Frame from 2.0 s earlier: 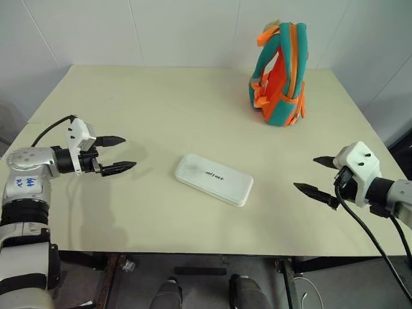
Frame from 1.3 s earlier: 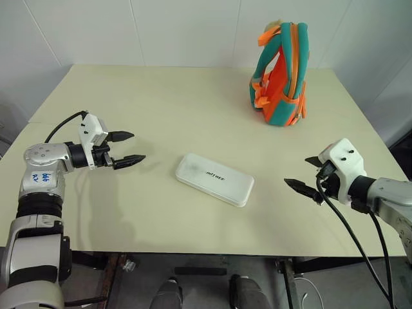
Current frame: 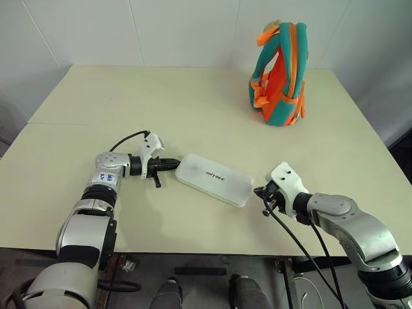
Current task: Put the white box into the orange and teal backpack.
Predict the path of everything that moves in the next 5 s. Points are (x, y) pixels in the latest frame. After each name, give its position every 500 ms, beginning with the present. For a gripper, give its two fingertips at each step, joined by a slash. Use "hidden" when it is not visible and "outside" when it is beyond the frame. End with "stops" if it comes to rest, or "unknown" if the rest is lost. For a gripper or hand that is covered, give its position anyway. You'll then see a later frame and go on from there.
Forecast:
white box: (214, 180) (215, 184) (214, 192) (216, 193) (218, 194) (218, 194) (218, 194) (218, 194) (218, 193) (217, 192) (215, 188)
left gripper: (180, 162)/(180, 164) (179, 169)/(178, 171) (174, 185)/(174, 188) (176, 190)/(175, 192) (170, 191)/(170, 192) (160, 164)/(165, 171) (164, 183)/(171, 179) (176, 192)/(180, 178) (182, 189)/(187, 176) (194, 189)/(200, 180) (192, 185)/(196, 182)
right gripper: (254, 191)/(255, 189) (253, 190)/(254, 189) (255, 192)/(256, 190) (256, 191)/(257, 189) (263, 190)/(265, 188) (274, 186)/(283, 174) (269, 189)/(286, 168) (265, 190)/(281, 169) (263, 190)/(280, 169) (256, 189)/(272, 167) (259, 186)/(277, 165)

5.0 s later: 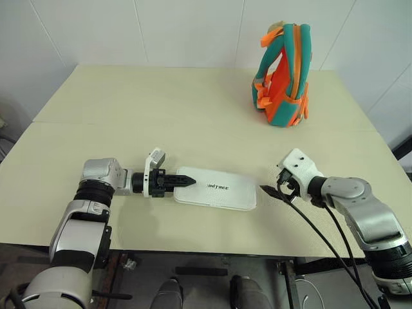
white box: (215, 188) (214, 161) stops
orange and teal backpack: (284, 78) (279, 77) (277, 75) (274, 74) stops
beige plush keychain: (276, 30) (271, 28) (269, 27) (264, 26) stops
left gripper: (192, 185)/(196, 182) (189, 162)/(192, 158) stops
right gripper: (259, 186)/(277, 165) (279, 120)/(306, 107) (282, 91)/(310, 84) (270, 91)/(299, 84) (276, 94)/(291, 89) (278, 90)/(291, 86) (281, 85)/(290, 82) (277, 87)/(296, 82) (269, 94)/(296, 87) (279, 92)/(285, 90) (280, 92)/(284, 91)

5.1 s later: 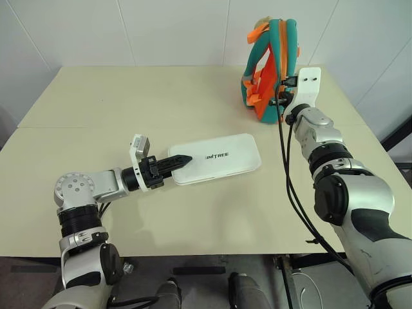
orange and teal backpack: (273, 74) (274, 74) (274, 73) (275, 73) (277, 74) (282, 74) (281, 74) (282, 73) (287, 68) (296, 88) (300, 110)
beige plush keychain: (263, 26) (264, 26) (264, 26) (264, 26) (264, 27) (263, 31) (261, 31) (263, 31) (268, 29) (281, 42) (286, 57)
right gripper: (280, 92)/(284, 91) (272, 95)/(292, 88) (274, 92)/(303, 83) (279, 89)/(309, 83) (284, 90)/(311, 84) (295, 91)/(308, 88) (291, 91)/(305, 88) (302, 87)/(306, 86) (308, 76)/(311, 75) (315, 104)/(318, 103) (317, 138)/(319, 136)

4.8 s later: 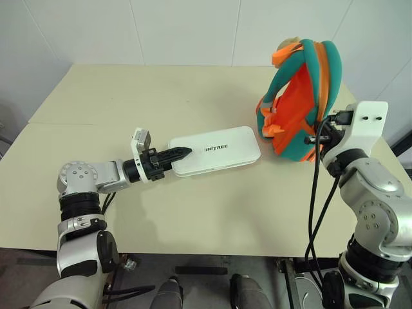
white box: (214, 151) (218, 152) (216, 152) (214, 152) (211, 147) (194, 137) (190, 140) (185, 138) (171, 133) (151, 125) (148, 122)
orange and teal backpack: (300, 102) (301, 122) (307, 126) (308, 126) (309, 126) (312, 125) (306, 123) (301, 122) (295, 120) (265, 127) (251, 149)
beige plush keychain: (289, 50) (282, 67) (281, 71) (283, 71) (283, 73) (285, 72) (279, 71) (274, 72) (261, 71) (205, 93) (183, 134)
left gripper: (189, 153)/(192, 149) (194, 154)/(196, 150) (191, 154)/(194, 150) (189, 154)/(191, 150) (187, 150)/(189, 146) (171, 142)/(173, 138) (168, 145)/(169, 141) (163, 144)/(165, 140) (150, 140)/(152, 136) (131, 130)/(133, 126) (129, 126)/(131, 122)
right gripper: (317, 123)/(319, 122) (317, 160)/(319, 158) (330, 164)/(333, 162) (316, 175)/(346, 164) (272, 187)/(299, 169) (267, 139)/(297, 132) (258, 115)/(290, 110) (248, 105)/(275, 101) (241, 93)/(251, 92) (212, 119)/(216, 117) (222, 168)/(225, 165)

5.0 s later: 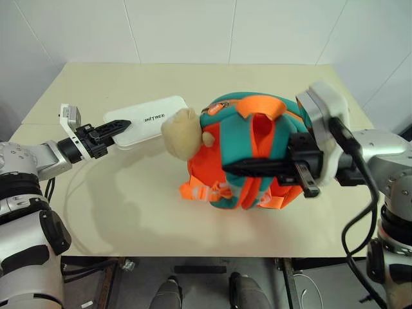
white box: (148, 122) (147, 117) (146, 112) (147, 106) (168, 124) (198, 139) hidden hidden hidden hidden hidden
orange and teal backpack: (251, 149) (255, 150) (259, 150) (263, 150) (262, 149) (260, 149) (258, 148) (256, 148) (257, 147) (257, 145) (251, 146)
beige plush keychain: (183, 134) (194, 138) (204, 143) (212, 146) (211, 145) (205, 146) (202, 141) (198, 140) (204, 138) (209, 135) (200, 133)
left gripper: (129, 126)/(131, 122) (124, 124)/(126, 120) (118, 122)/(120, 118) (115, 118)/(117, 115) (141, 126)/(145, 127) (177, 133)/(181, 137) (217, 141)/(218, 148) (218, 135)/(217, 152) (212, 130)/(214, 151) (207, 126)/(213, 148) (196, 126)/(201, 143)
right gripper: (222, 168)/(225, 165) (237, 170)/(240, 167) (251, 172)/(254, 169) (261, 173)/(264, 170) (258, 170)/(261, 168) (251, 169)/(253, 167) (243, 167)/(246, 165) (242, 166)/(245, 165) stops

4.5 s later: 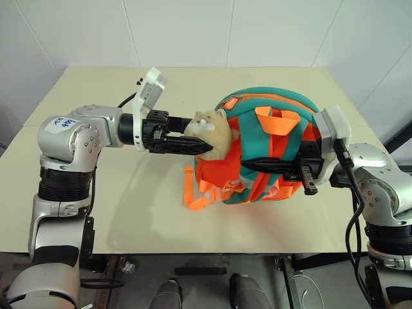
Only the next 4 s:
orange and teal backpack: (257, 145) (251, 146) (244, 147) (241, 148) (242, 150) (244, 152) (246, 153) (248, 153) (249, 154)
beige plush keychain: (209, 135) (200, 133) (190, 132) (181, 131) (168, 131) (158, 137) (163, 147) (168, 157) (173, 168)
left gripper: (207, 126)/(213, 148) (196, 126)/(201, 143) (186, 126)/(190, 139) (177, 126)/(180, 135) (165, 128)/(168, 134) (155, 135)/(159, 138) (157, 141)/(162, 148) (159, 147)/(165, 158) (154, 150)/(161, 164)
right gripper: (240, 163)/(243, 161) (239, 165)/(242, 163) (239, 166)/(242, 164) (239, 168)/(242, 166) (240, 172)/(243, 169) (241, 174)/(244, 172) (248, 185)/(254, 169) (255, 195)/(263, 165) (271, 203)/(280, 163)

